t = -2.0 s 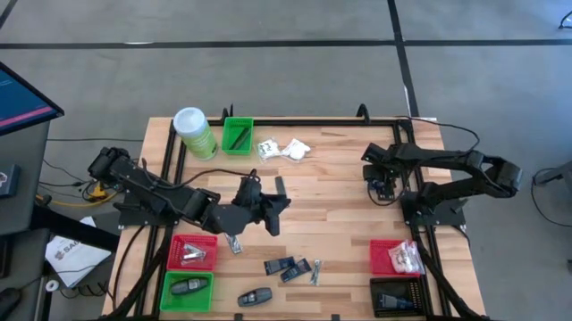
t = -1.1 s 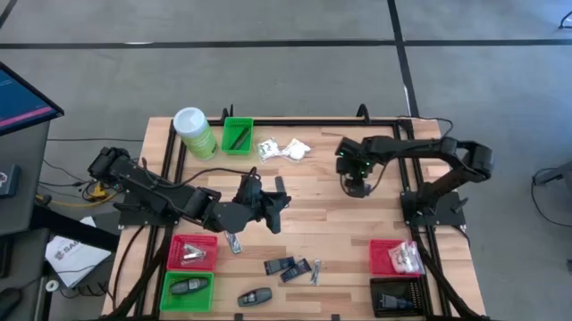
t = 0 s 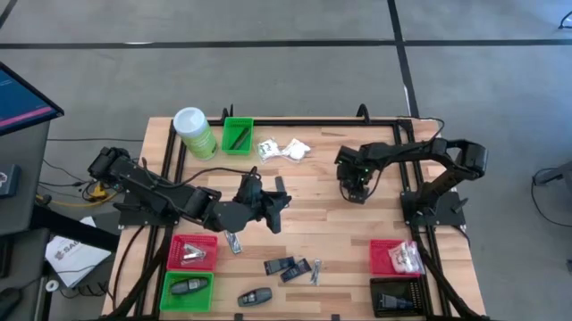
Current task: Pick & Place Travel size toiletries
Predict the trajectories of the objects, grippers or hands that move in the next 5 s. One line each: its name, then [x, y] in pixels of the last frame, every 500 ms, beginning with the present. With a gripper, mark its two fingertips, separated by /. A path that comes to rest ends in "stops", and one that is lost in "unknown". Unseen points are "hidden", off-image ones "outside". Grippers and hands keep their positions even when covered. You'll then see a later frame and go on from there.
dark toiletry tube: [357, 192] [354, 190] [352, 188] [347, 203] hidden hidden hidden hidden hidden hidden hidden
robot's left gripper: [288, 193]/[291, 196] [288, 193]/[292, 196] [289, 195]/[293, 199] [291, 204]/[294, 208] [287, 221]/[290, 226] [286, 224]/[289, 230] [292, 222]/[294, 226] [310, 239]/[312, 242] stops
robot's right gripper: [351, 194]/[352, 184] [347, 190]/[348, 185] [344, 185]/[344, 182] [338, 195]/[338, 192] [343, 224]/[343, 220] [366, 258]/[366, 254] [389, 285]/[389, 282] [390, 298]/[390, 294] [387, 299]/[387, 294] [392, 298]/[390, 284] [373, 289]/[372, 270]

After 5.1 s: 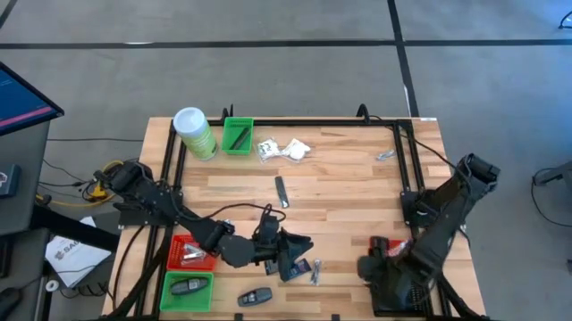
robot's left gripper: [312, 238]/[314, 243] [285, 228]/[285, 228] [271, 220]/[271, 220] [262, 213]/[262, 213] [264, 216]/[264, 216] [270, 192]/[271, 192] [274, 187]/[274, 187] [281, 186]/[281, 186] [277, 188]/[277, 188] [274, 190]/[274, 190] [280, 185]/[280, 185]
robot's right gripper: [365, 285]/[365, 267] [332, 256]/[334, 239] [304, 217]/[307, 210] [293, 204]/[293, 204] [290, 190]/[290, 190] [294, 182]/[294, 182] [302, 183]/[302, 183] stops

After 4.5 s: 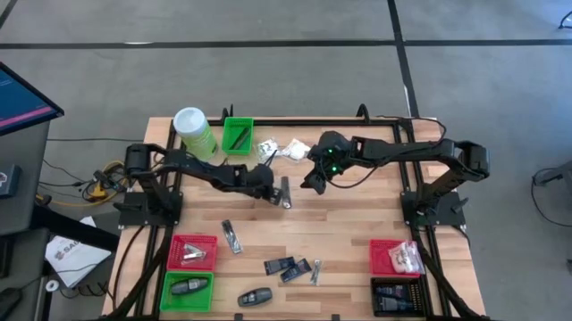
robot's left gripper: [274, 190]/[274, 190] [280, 185]/[280, 185] [286, 191]/[286, 191] [289, 192]/[289, 192] [288, 191]/[288, 191] [287, 193]/[287, 193] [282, 192]/[282, 192] [281, 193]/[281, 193] [276, 203]/[276, 203] [276, 213]/[276, 213] [280, 223]/[280, 223]
robot's right gripper: [300, 186]/[304, 181] [301, 187]/[303, 184] [303, 191]/[306, 189] [304, 189]/[306, 187] [304, 189]/[306, 187] [304, 189]/[306, 187] [304, 190]/[306, 188] [304, 189]/[306, 187] [304, 189]/[306, 187] [304, 194]/[307, 192] [302, 206]/[306, 202]

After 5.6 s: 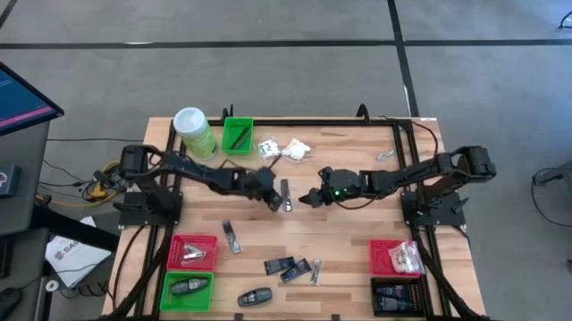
black comb in clear wrapper: [286, 195] [286, 195] [290, 196] [290, 196] [297, 195] [297, 195] [298, 197] stops
robot's left gripper: [277, 194]/[277, 194] [282, 188]/[282, 188] [282, 203]/[282, 203] [285, 210]/[285, 210] [297, 207]/[297, 207] [294, 189]/[294, 189] [292, 201]/[292, 201] [293, 218]/[293, 218] [298, 209]/[298, 209] [294, 193]/[294, 193] [293, 193]/[293, 193]
robot's right gripper: [299, 199]/[305, 198] [299, 203]/[305, 202] [299, 204]/[305, 202] [301, 206]/[307, 205] [302, 216]/[308, 213] [304, 206]/[310, 200] stops

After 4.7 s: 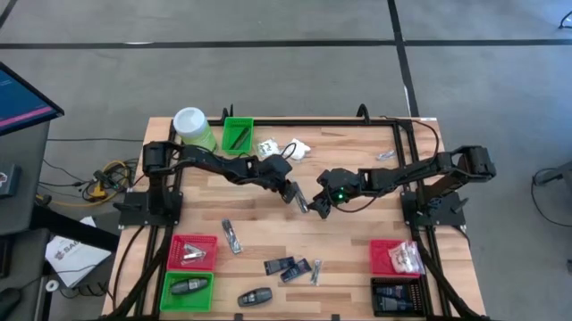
black comb in clear wrapper: [299, 198] [301, 202] [302, 205] [302, 206] [302, 207] [299, 221] [299, 221] [299, 222] [299, 222] [300, 218] [300, 216]
robot's left gripper: [295, 189]/[295, 189] [293, 200]/[293, 200] [295, 220]/[295, 220] [306, 188]/[306, 188] [300, 196]/[300, 196] [294, 210]/[294, 210] [292, 214]/[292, 214] [291, 228]/[291, 228] [292, 237]/[292, 237] [311, 228]/[311, 228] [304, 202]/[304, 202]
robot's right gripper: [307, 207]/[312, 200] [308, 207]/[313, 201] [308, 209]/[314, 202] [309, 219]/[315, 212] [311, 220]/[316, 213] [311, 220]/[316, 213] [309, 222]/[314, 215] [311, 230]/[315, 223] [317, 246]/[320, 238] [318, 248]/[322, 240] [312, 218]/[318, 212]

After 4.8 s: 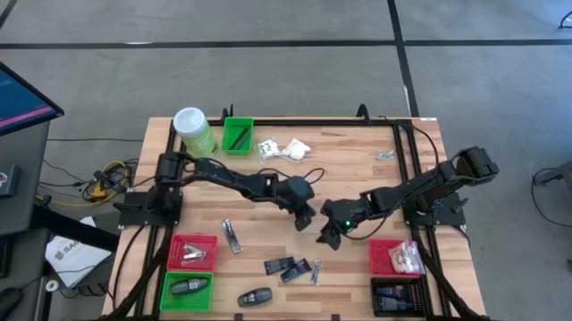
robot's left gripper: [314, 214]/[314, 214] [293, 194]/[293, 194] [291, 211]/[291, 211] [290, 213]/[290, 213] [277, 216]/[277, 216] [284, 220]/[284, 220] [283, 222]/[283, 222] [282, 223]/[282, 223] [282, 223]/[282, 223] [282, 223]/[282, 223] [284, 218]/[284, 218]
robot's right gripper: [316, 241]/[320, 233] [310, 212]/[316, 206] [310, 212]/[316, 206] [311, 220]/[316, 213] [308, 224]/[310, 216] [309, 225]/[311, 216] [311, 226]/[314, 215] [301, 229]/[306, 221] [293, 233]/[297, 225] [296, 229]/[298, 226] [298, 229]/[298, 229]

